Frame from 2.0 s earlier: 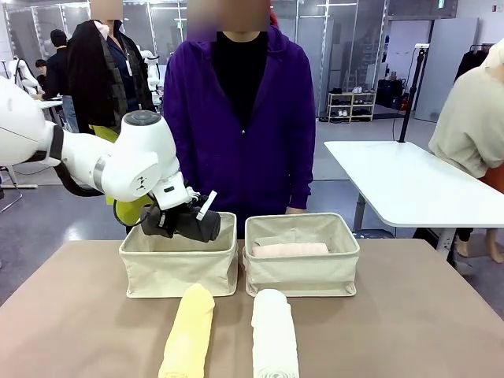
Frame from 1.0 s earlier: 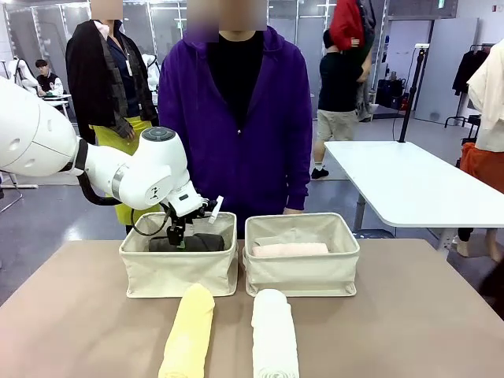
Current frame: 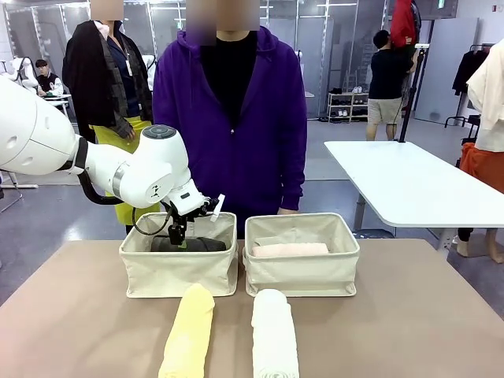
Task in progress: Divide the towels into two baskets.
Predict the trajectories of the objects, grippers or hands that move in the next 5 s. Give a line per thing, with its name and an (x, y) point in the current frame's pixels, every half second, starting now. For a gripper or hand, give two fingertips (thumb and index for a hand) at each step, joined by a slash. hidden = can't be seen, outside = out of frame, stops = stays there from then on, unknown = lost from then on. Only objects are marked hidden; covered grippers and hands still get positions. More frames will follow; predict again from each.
left gripper: (183, 247)/(194, 232) (192, 235)/(198, 220) (176, 191)/(179, 182) (93, 172)/(106, 175) (16, 169)/(42, 184) outside outside outside outside outside outside
human hand on the left: outside outside (187, 231)/(181, 239) (190, 231)/(184, 239) (194, 230)/(187, 239) (200, 229)/(193, 238) (209, 228)/(203, 237) (219, 226)/(212, 235) (220, 224)/(214, 234) (216, 224)/(210, 234) (209, 225)/(203, 234)
human hand on the right: (278, 228)/(284, 239) (276, 229)/(282, 239) (277, 229)/(283, 239) (279, 229)/(285, 239) (282, 228)/(288, 239) (286, 228)/(293, 238) (289, 217)/(295, 222) (300, 204)/(307, 216) (308, 201)/(315, 221) (304, 203)/(312, 223) (297, 203)/(304, 221)

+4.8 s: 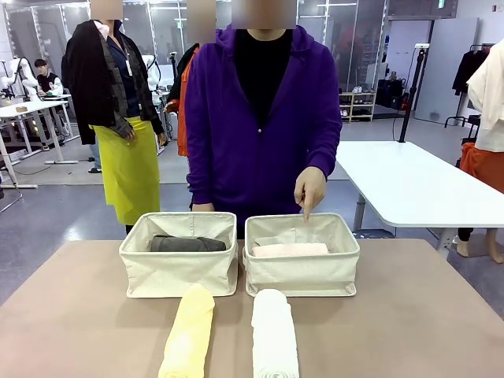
white rolled towel: (275, 337) (275, 337) (275, 337) (275, 337) (275, 337) (273, 337) (273, 336) (273, 336) (276, 330) (293, 301) (307, 277)
right gripper: outside (399, 254)/(418, 273) (297, 288)/(328, 301) (264, 331)/(301, 341) (260, 337)/(297, 348) (257, 343)/(295, 350) (260, 344)/(293, 348) (263, 344)/(291, 346) (270, 339)/(293, 338) (296, 311)/(307, 303) (316, 288)/(318, 275)
human hand on the left: (213, 225)/(206, 235) (203, 224)/(197, 234) (198, 227)/(192, 236) stops
human hand on the right: (298, 203)/(306, 222) (294, 202)/(302, 220) (289, 201)/(298, 220) stops

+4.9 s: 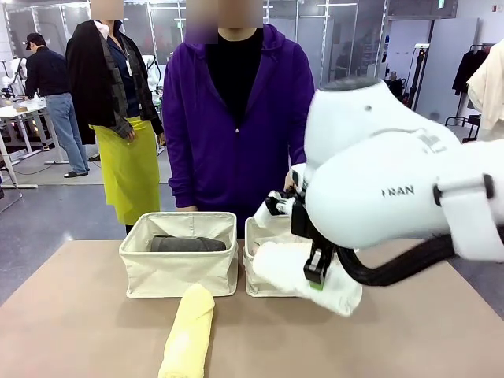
white rolled towel: (307, 277) (308, 275) (305, 257) (302, 236) (299, 221) (298, 229) (298, 239) (296, 255) stops
right gripper: (316, 288)/(318, 276) (317, 285)/(319, 272) (316, 265)/(317, 253) (314, 241)/(313, 230) (312, 224)/(309, 214) (310, 232)/(308, 221) (311, 234)/(307, 221) (312, 232)/(306, 218) (311, 232)/(306, 218) (311, 232)/(306, 219) (316, 230)/(311, 217)
human hand on the right: (287, 201)/(297, 220) (287, 201)/(297, 220) (288, 199)/(297, 218) (289, 196)/(298, 215) (290, 198)/(299, 215) (293, 211)/(299, 223) (288, 218)/(294, 229) (294, 219)/(301, 230) stops

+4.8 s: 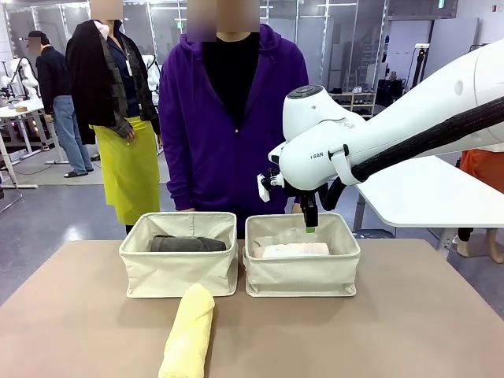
left gripper: outside outside outside outside outside outside outside outside outside (15, 260)/(31, 272) (73, 277)/(74, 287)
right gripper: (310, 232)/(306, 219) (323, 228)/(320, 214) (334, 224)/(332, 209) outside outside outside outside outside outside outside outside
human hand on the left: (195, 230)/(189, 239) (195, 230)/(189, 239) (196, 230)/(190, 239) (200, 229)/(194, 239) (204, 229)/(198, 238) (216, 228)/(210, 238) (218, 228)/(211, 237) (210, 226)/(203, 236) (198, 225)/(192, 234) (191, 224)/(185, 234) (193, 225)/(186, 234)
human hand on the right: (292, 221)/(298, 232) (291, 222)/(298, 233) (291, 222)/(297, 232) (291, 219)/(297, 229) (291, 216)/(298, 226) (304, 194)/(313, 205) (298, 197)/(309, 216) (294, 200)/(305, 220) (291, 200)/(303, 218) (286, 197)/(300, 217) (286, 197)/(299, 216)

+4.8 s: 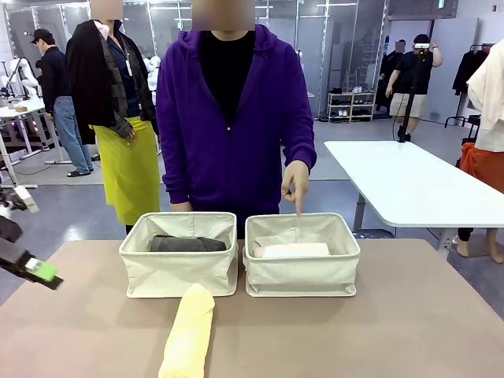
yellow rolled towel: (187, 336) (187, 336) (187, 336) (187, 336) (187, 336) (187, 336) (188, 336) (189, 336) (193, 332) (208, 315) (218, 307)
left gripper: (54, 275)/(60, 284) (102, 281)/(96, 291) (133, 285)/(119, 296) (142, 289)/(125, 299) (166, 303)/(141, 313) (189, 319)/(158, 328) (203, 331)/(170, 338) (206, 337)/(173, 338) (208, 336)/(180, 333) (222, 321)/(200, 315) (232, 314)/(212, 306)

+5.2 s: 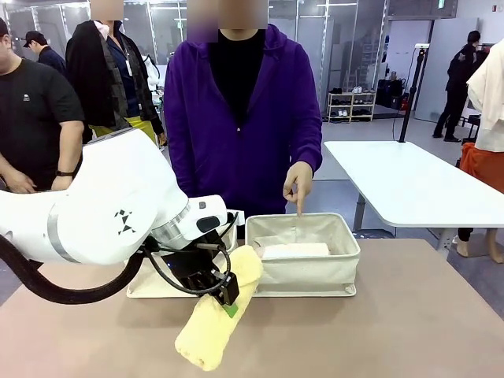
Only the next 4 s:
yellow rolled towel: (219, 308) (239, 266) (291, 210) (301, 224) (302, 233) (300, 241) (291, 235) stops
left gripper: (233, 315)/(213, 306) (249, 277)/(235, 267) (287, 224)/(290, 212) (298, 235)/(300, 224) (301, 243)/(303, 232) (302, 249)/(304, 235) (305, 252)/(307, 232) stops
human hand on the right: (287, 198)/(298, 217) (287, 199)/(298, 218) outside outside outside outside (279, 217)/(287, 228) (280, 220)/(287, 230) (273, 222)/(281, 232)

